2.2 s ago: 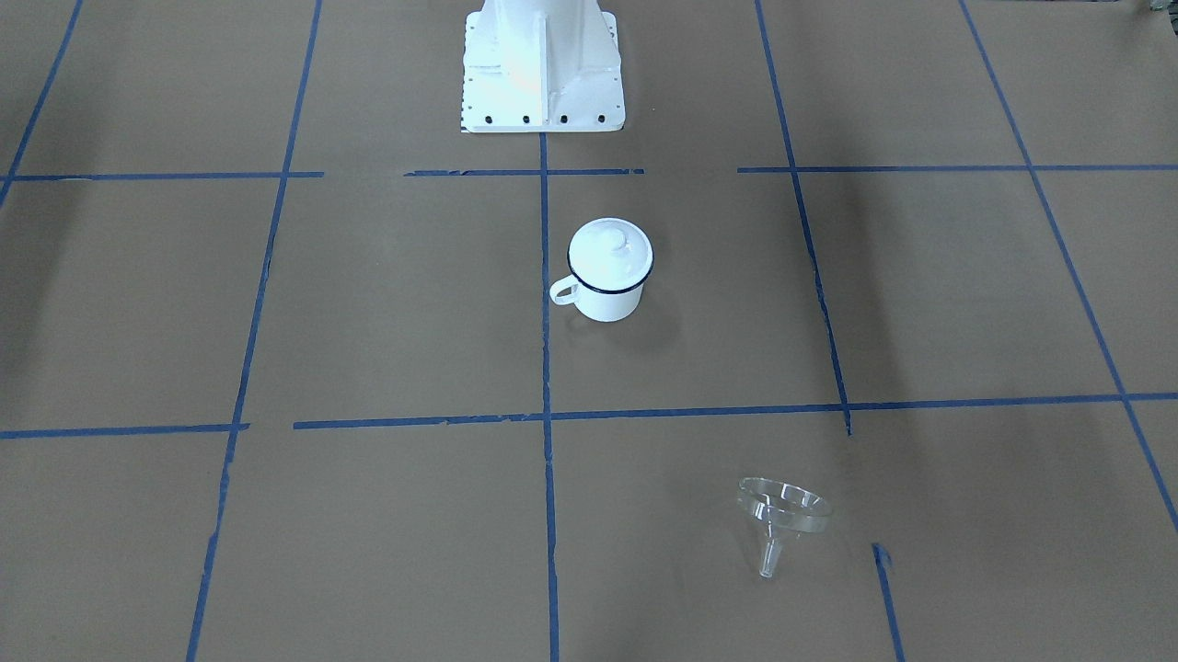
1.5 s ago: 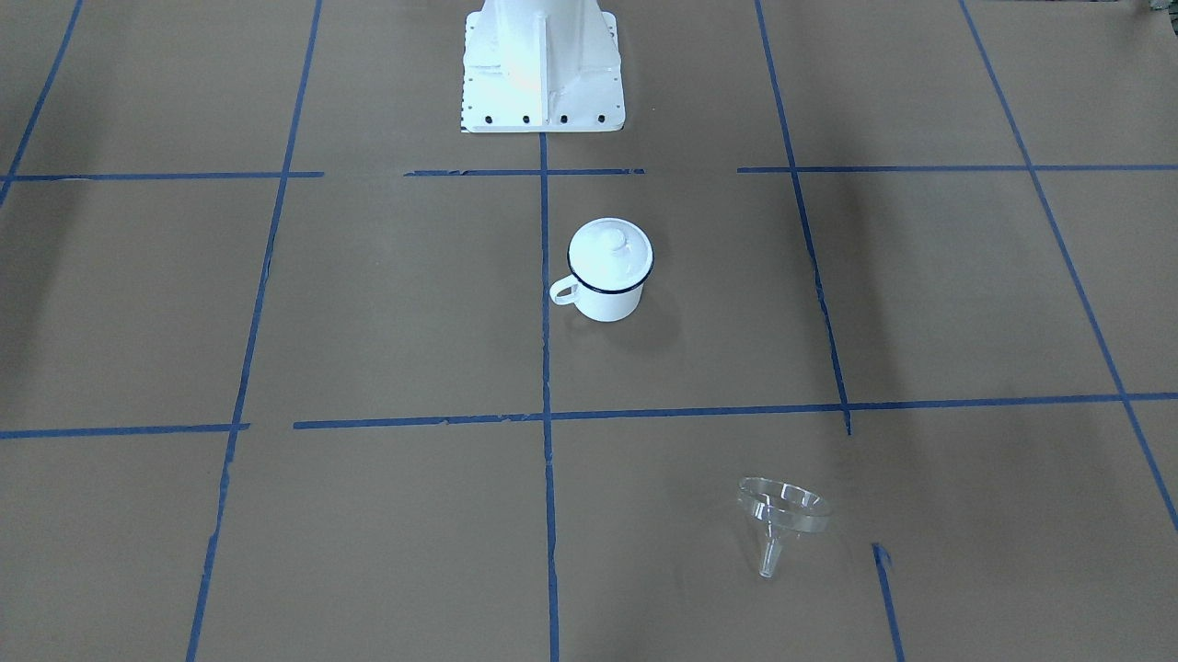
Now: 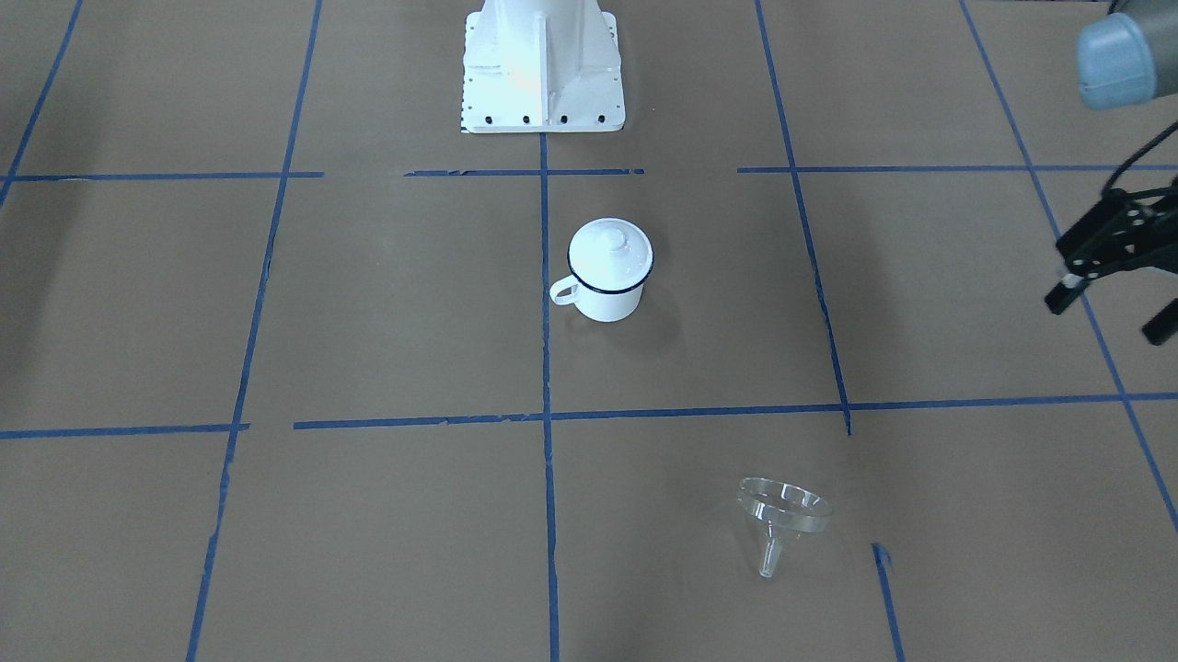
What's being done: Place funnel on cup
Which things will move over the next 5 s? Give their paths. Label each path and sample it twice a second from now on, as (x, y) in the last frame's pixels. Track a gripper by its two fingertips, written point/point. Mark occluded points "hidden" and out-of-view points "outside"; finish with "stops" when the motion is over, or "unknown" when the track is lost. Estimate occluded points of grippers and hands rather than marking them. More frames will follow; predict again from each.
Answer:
white round lid: (609, 250) (609, 250) (609, 250) (609, 250) (609, 250) (609, 250) (609, 250) (615, 248) (637, 241) (659, 234) (681, 239)
robot's left gripper: (1146, 339)/(1052, 310) (846, 313)/(771, 296) (707, 272)/(634, 276) (669, 253)/(600, 263) (655, 250)/(587, 260) (647, 246)/(580, 256) (646, 244)/(579, 253) (639, 247)/(587, 254) (626, 247)/(602, 251) (639, 224)/(614, 226) (721, 225)/(694, 224)

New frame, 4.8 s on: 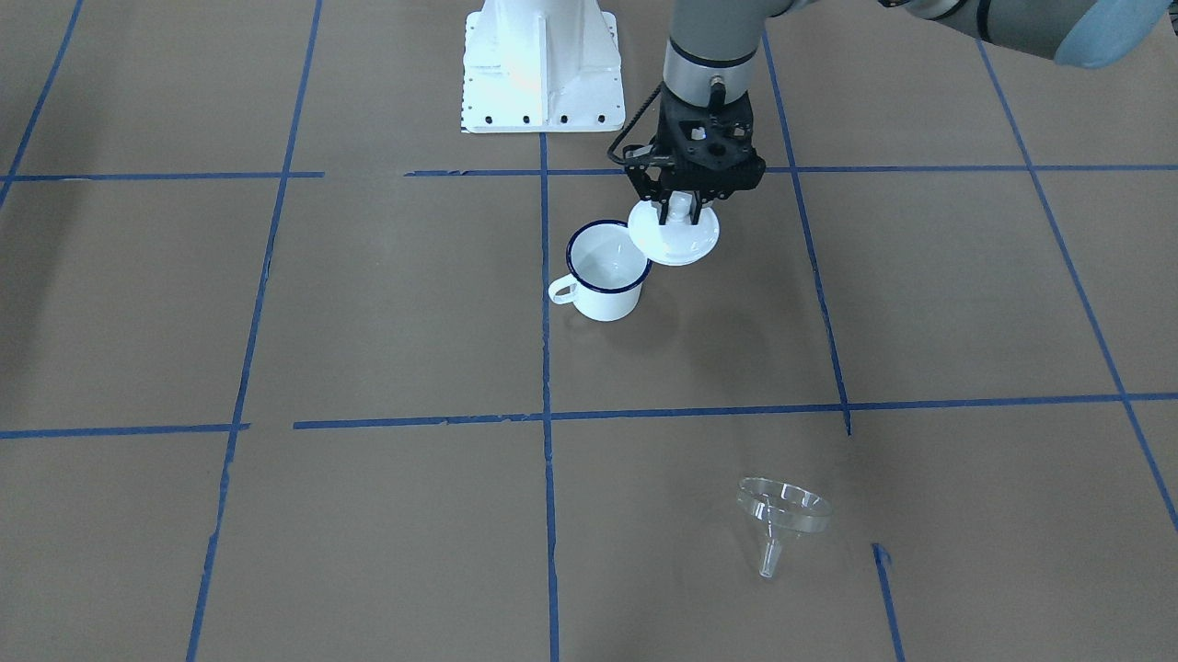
white round lid: (674, 230) (696, 257) (718, 284) (733, 302) stops
robot's left gripper: (690, 222)/(663, 223) (749, 247)/(723, 246) (750, 288)/(726, 286) (751, 299)/(728, 298) (757, 302)/(727, 301) (765, 290)/(702, 291) (743, 311)/(692, 329) (741, 368)/(730, 397) (786, 448)/(799, 484) (782, 492)/(799, 530) (785, 504)/(799, 536)

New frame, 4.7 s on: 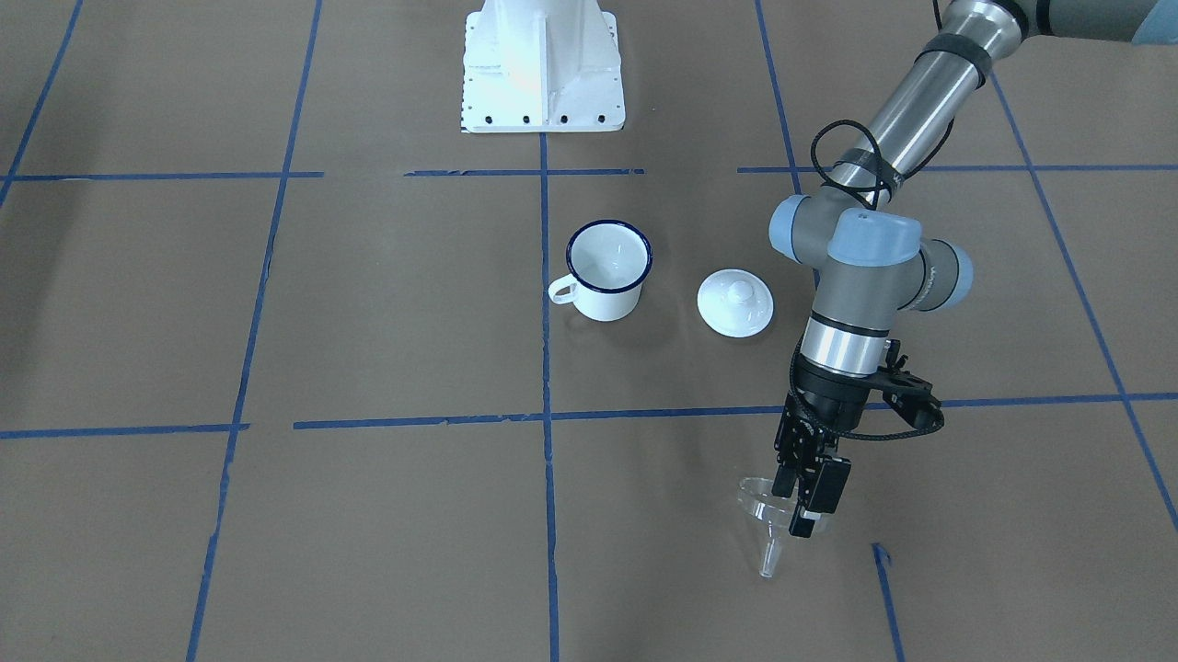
clear funnel: (780, 517) (780, 517) (780, 517) (772, 503) (747, 467) (723, 431) (697, 382) (670, 317) (643, 253) (628, 222) (624, 224)
robot's left gripper: (783, 498)/(798, 535) (787, 504)/(801, 535) (796, 500)/(808, 529) (796, 504)/(804, 523) (790, 509)/(791, 511) (756, 466)/(757, 468) (709, 334)/(709, 335) (656, 258)/(654, 259) (619, 211)/(617, 213) (578, 243)/(575, 245) (584, 239)/(582, 241)

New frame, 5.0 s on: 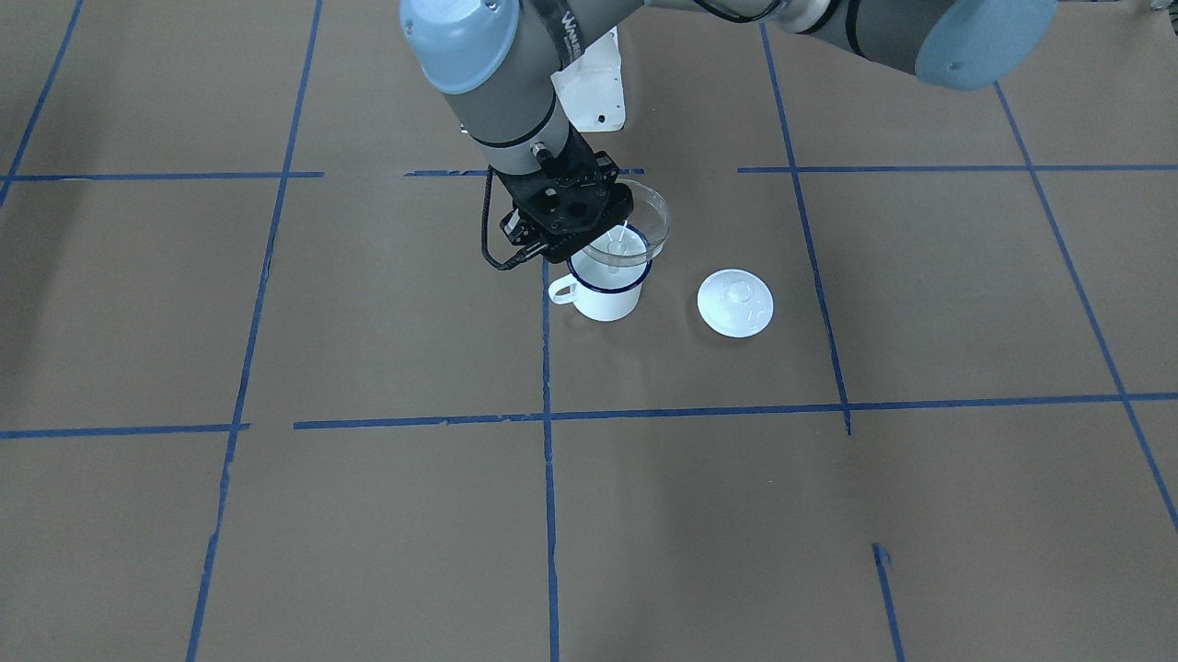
clear funnel: (624, 224) (620, 227) (616, 231) (613, 235) (611, 241) stops
robot's left gripper: (584, 239)/(582, 241) (583, 235)/(581, 237) (583, 241)/(580, 243) (577, 247)/(575, 248) (578, 261)/(575, 262) (589, 253)/(560, 270) (670, 225)/(598, 242) (936, 297)/(852, 295) outside/(1130, 298) outside outside

